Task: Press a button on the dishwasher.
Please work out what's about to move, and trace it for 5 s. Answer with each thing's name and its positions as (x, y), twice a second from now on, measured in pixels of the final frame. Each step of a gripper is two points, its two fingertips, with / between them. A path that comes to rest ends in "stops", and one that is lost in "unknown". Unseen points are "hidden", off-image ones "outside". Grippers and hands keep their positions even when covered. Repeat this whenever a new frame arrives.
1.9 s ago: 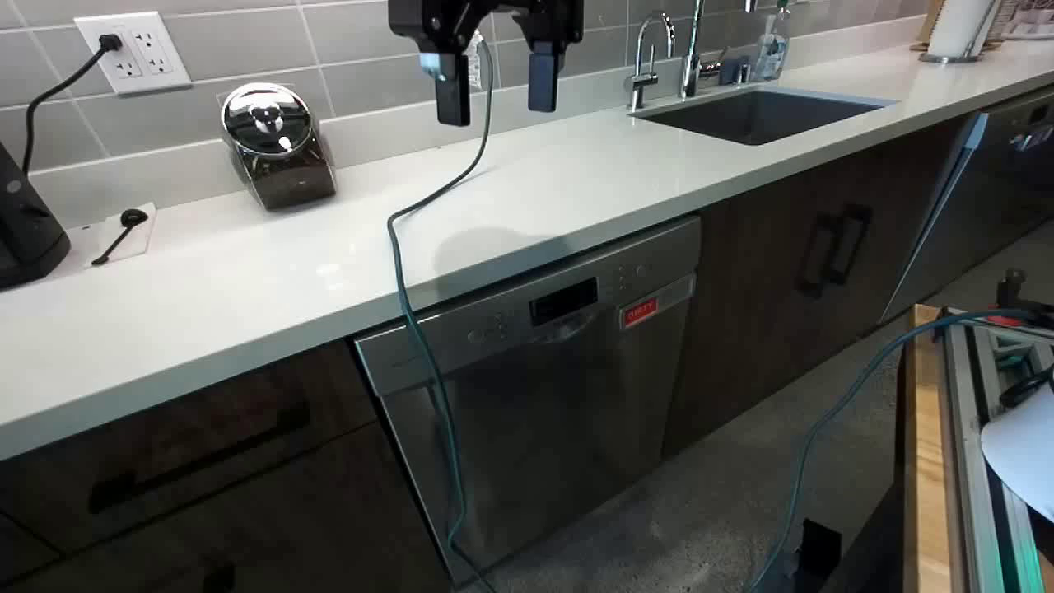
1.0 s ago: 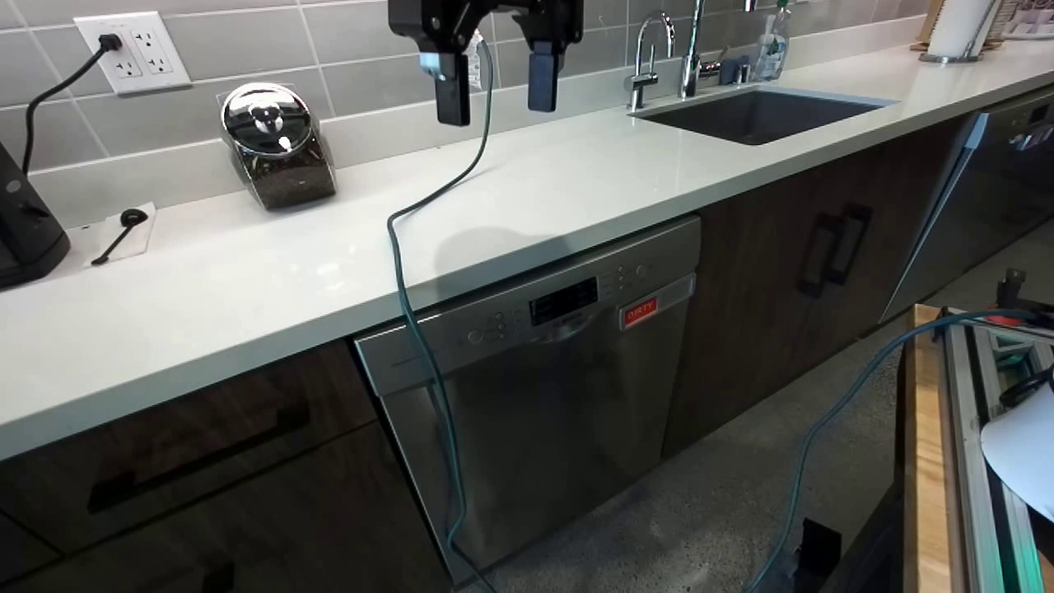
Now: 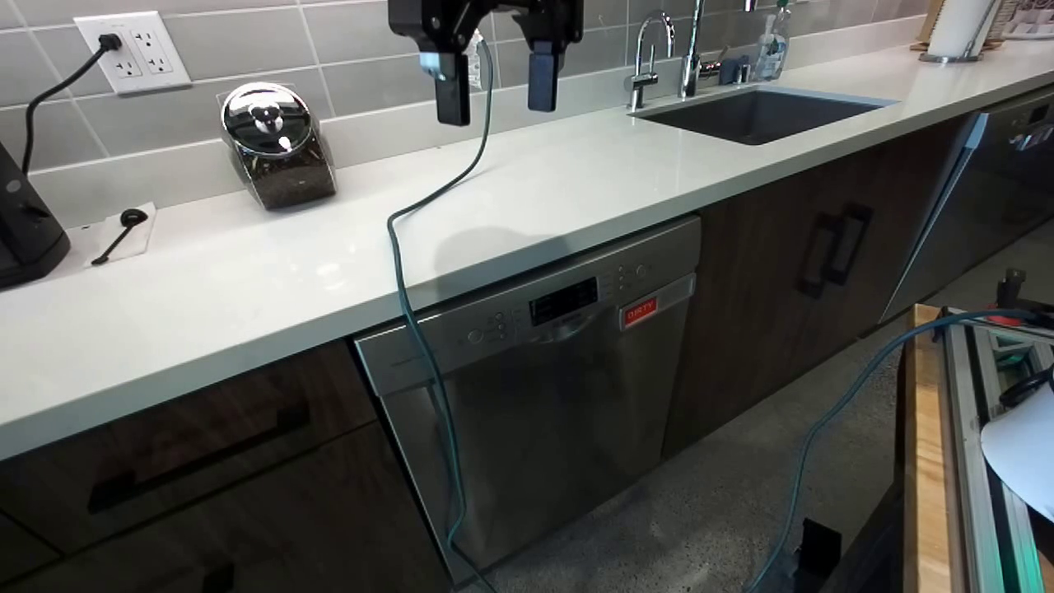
gripper: (540, 110)/(462, 125) (540, 110)/(462, 125) (540, 110)/(462, 125) (540, 110)/(462, 125) (544, 126)/(469, 143) (543, 190)/(475, 215) (533, 234)/(469, 262) (541, 266)/(481, 295) (557, 297)/(504, 327) (555, 333)/(506, 363) (552, 326)/(502, 355)

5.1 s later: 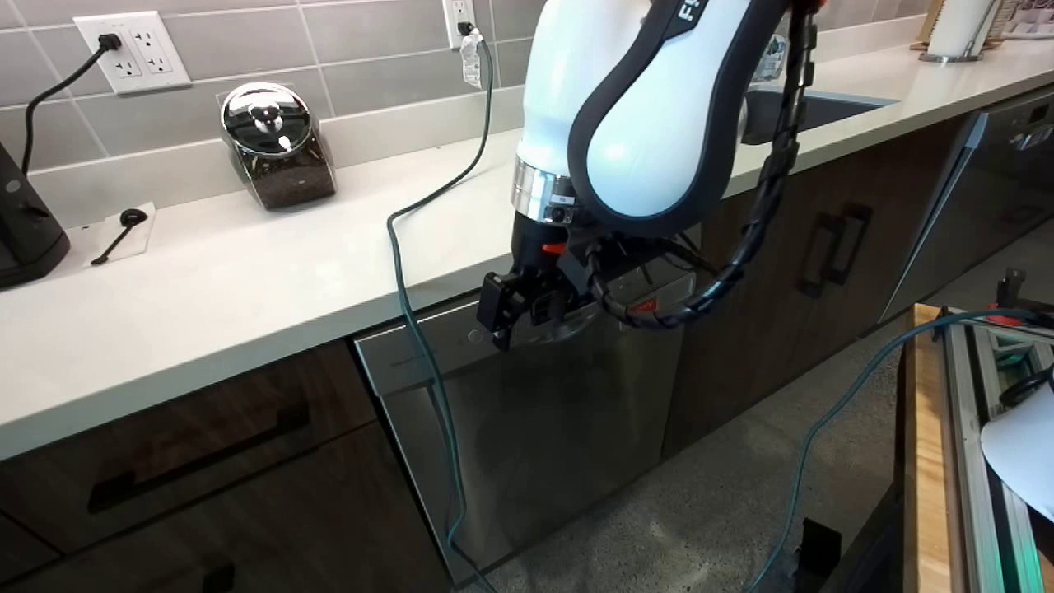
gripper: (553, 319)/(504, 346) (559, 324)/(511, 349) (540, 336)/(517, 347) (529, 340)/(529, 340) (531, 335)/(531, 335) (530, 333)/(530, 333) (525, 328)/(524, 328) (534, 320)/(534, 321) (536, 321)/(535, 321) (537, 324)/(536, 324) (534, 330)/(534, 331)

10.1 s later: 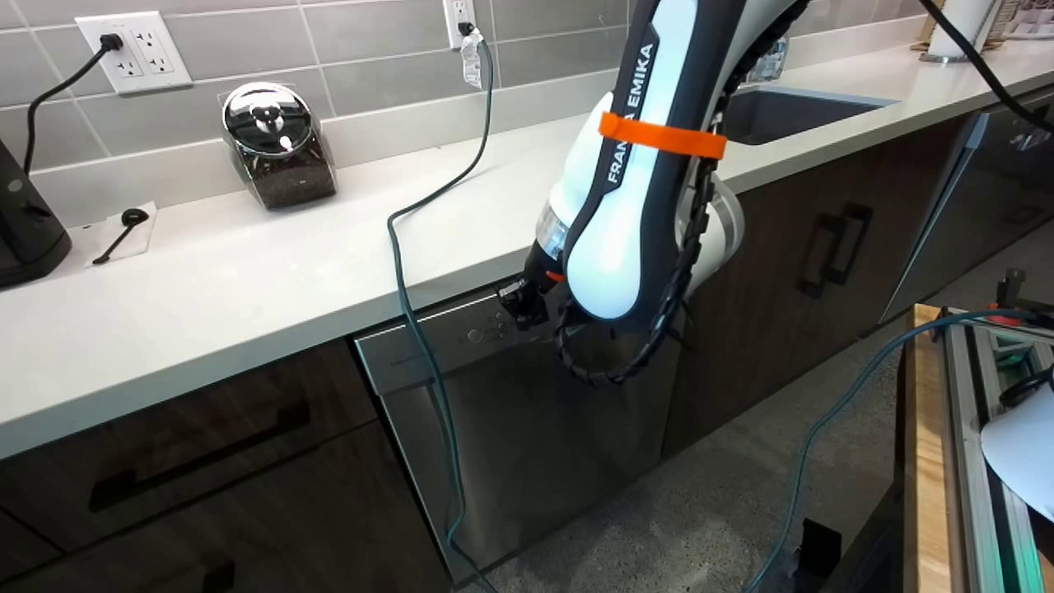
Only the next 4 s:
gripper: (522, 325)/(522, 325) (541, 323)/(540, 323) (570, 314)/(570, 314) (608, 312)/(594, 317) (639, 301)/(600, 317) (645, 289)/(604, 312) (641, 273)/(605, 302) (646, 255)/(619, 286) (648, 249)/(625, 280)

